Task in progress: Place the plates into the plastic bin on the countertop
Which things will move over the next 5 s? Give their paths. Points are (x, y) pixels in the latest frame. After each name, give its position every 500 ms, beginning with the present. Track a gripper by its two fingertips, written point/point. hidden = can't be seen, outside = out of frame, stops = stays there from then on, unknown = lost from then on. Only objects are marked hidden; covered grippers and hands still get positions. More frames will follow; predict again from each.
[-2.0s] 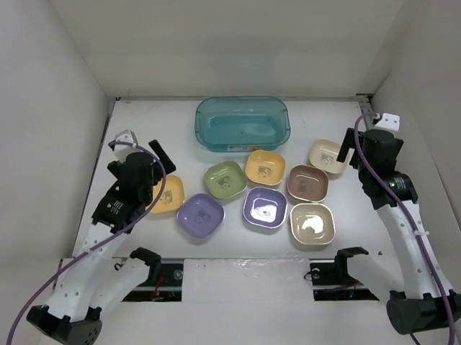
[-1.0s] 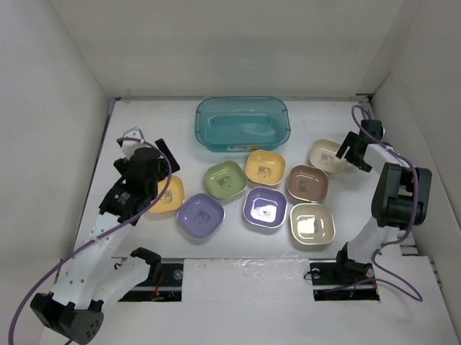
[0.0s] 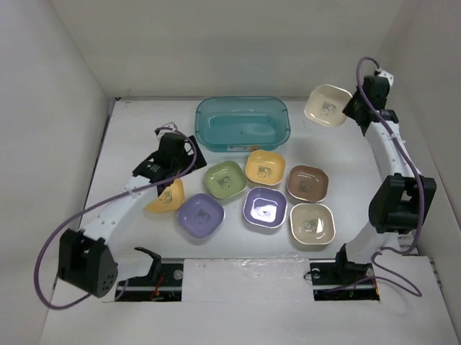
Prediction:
cream plate: (328, 106) (262, 101) (251, 120) (244, 124) (244, 124) (244, 124) (244, 124) (244, 124) (244, 124) (244, 124) hidden
green plate: (225, 180) (225, 180) (226, 179) (228, 166) (233, 130) (243, 113) (243, 122) (243, 123) (243, 123) (243, 123) hidden
yellow plate: (265, 167) (265, 167) (266, 167) (273, 165) (273, 165) (273, 165) (273, 165) (273, 165) (267, 169) (257, 165) (237, 122)
brown plate: (308, 183) (308, 183) (308, 183) (318, 185) stops
purple plate: (265, 208) (265, 208) (265, 208) (265, 208) (265, 208) (265, 208) (265, 208) (265, 208) (265, 213) (267, 229) (267, 229)
robot's left gripper: (179, 170)/(203, 160) (198, 172)/(220, 167) (207, 172)/(211, 171) (207, 170)/(207, 170) (202, 145)/(202, 145) (221, 114)/(221, 114) (222, 117)/(225, 116) (214, 121)/(236, 115) (190, 121)/(214, 111) (183, 160)/(207, 149) (179, 190)/(202, 179)
robot's right gripper: (348, 109)/(348, 109) (279, 95)/(279, 95) (265, 113)/(266, 113) (246, 115)/(260, 115) (252, 101)/(272, 102) (293, 127)/(316, 127) (280, 162)/(301, 157) (279, 169)/(297, 165) (283, 166)/(283, 166) (268, 168)/(268, 168) (253, 112)/(253, 112)

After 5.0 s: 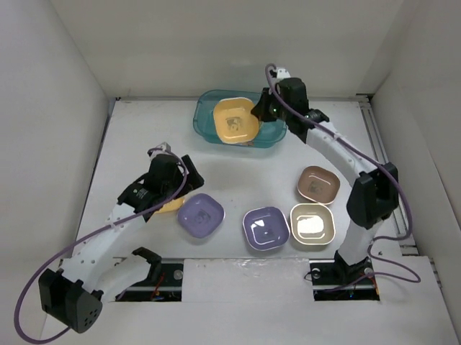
yellow plate: (236, 121) (241, 106) (244, 119) stops
purple plate: (201, 216) (201, 216) (203, 215) (208, 213) (231, 197) (236, 122) (236, 95) (247, 101) (246, 116) (244, 120) (243, 121)
brown plate: (318, 185) (318, 185) (318, 185) (318, 185) (318, 185) (318, 185) (318, 185) (318, 185) (318, 185) (320, 184) (320, 168)
purple plate: (267, 229) (267, 229) (267, 229) (267, 229) (279, 239) stops
cream plate: (313, 224) (313, 224) (313, 224) (313, 224) (324, 226) stops
robot's left gripper: (179, 190)/(202, 179) (176, 203)/(198, 189) (176, 222)/(198, 206) (196, 231)/(209, 225) (214, 207)/(215, 206) (214, 131)/(215, 130) (221, 105)/(221, 105) (233, 112)/(234, 111) (235, 120)/(237, 118) (226, 122)/(244, 107) (200, 103)/(223, 88)
robot's right gripper: (253, 112)/(253, 112) (260, 106)/(260, 106) (251, 102)/(271, 110) (254, 96)/(274, 101) (271, 96)/(290, 100) (297, 130)/(320, 131) (332, 144)/(355, 152) (336, 165)/(358, 176) (336, 167)/(357, 178) (333, 173)/(353, 182) (337, 178)/(337, 178)

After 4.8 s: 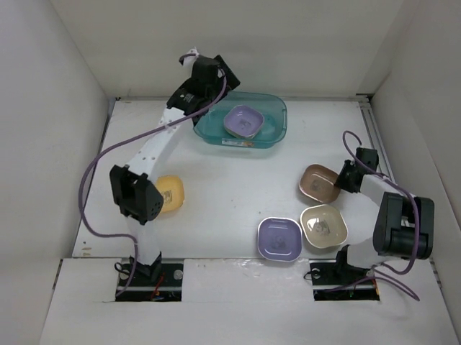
brown plate: (321, 183) (319, 149) (271, 98) (253, 99) (244, 111) (243, 120) (243, 120) hidden hidden (243, 120) (243, 120)
purple plate: (279, 239) (279, 239) (279, 239) (281, 241) (282, 242) (282, 242) (276, 235) (258, 176) (243, 124) (241, 119) (243, 117)
robot's left gripper: (214, 96)/(235, 80) (195, 162)/(218, 152) (233, 199)/(258, 202) (244, 212)/(269, 216) (247, 211)/(272, 215) (250, 221)/(274, 227) (262, 230)/(263, 230) (237, 177)/(238, 177) (221, 102)/(221, 102) (223, 108)/(224, 107) (218, 110)/(238, 110)
robot's right gripper: (336, 184)/(340, 186) (340, 158)/(340, 158) (290, 91)/(290, 91) (272, 109)/(272, 109) (252, 111)/(264, 115) (273, 79)/(295, 85) (295, 109)/(318, 113) (325, 153)/(347, 158) (326, 172)/(350, 174) (310, 192)/(332, 188) (309, 197)/(331, 192)

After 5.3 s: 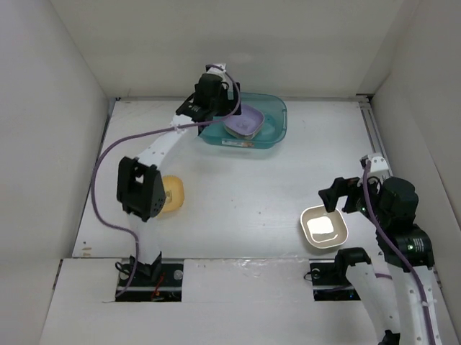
cream plate: (324, 226) (324, 226) (326, 225) (321, 214) (285, 163) (240, 91) (242, 103) (243, 115) stops
yellow plate: (164, 194) (164, 194) (164, 194) (164, 194) (164, 194) (164, 194) (164, 194) (164, 194) (167, 188) (172, 180) (201, 141)
robot's left gripper: (215, 105)/(240, 106) (266, 200)/(290, 207) (287, 218)/(312, 223) (304, 215)/(305, 215) (258, 153)/(259, 153) (220, 97)/(220, 96) (218, 115)/(236, 110) (155, 85)/(179, 67) (105, 153)/(127, 129) (115, 179)/(138, 159) (120, 179)/(144, 161)
robot's right gripper: (319, 190)/(343, 185) (329, 181)/(356, 177) (351, 182)/(382, 180) (353, 185)/(384, 184) (346, 183)/(377, 182) (305, 190)/(326, 184) (267, 197)/(283, 187) (195, 187)/(212, 176) (173, 189)/(186, 182) (184, 178)/(184, 178) (245, 89)/(245, 89)

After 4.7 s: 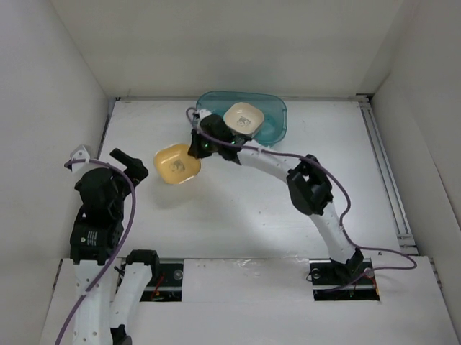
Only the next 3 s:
yellow plate: (177, 163) (215, 129) (247, 102) (245, 115) stops
robot's left gripper: (116, 179)/(139, 160) (122, 178)/(146, 161) (125, 178)/(149, 161) (126, 178)/(151, 161) (127, 174)/(152, 159) (119, 169)/(144, 153) (105, 173)/(132, 157)
robot's right gripper: (190, 152)/(190, 152) (265, 80)/(265, 80) (266, 103)/(266, 103) (247, 100)/(267, 108) (282, 95)/(311, 95) (318, 138)/(350, 132) (347, 158)/(381, 153)

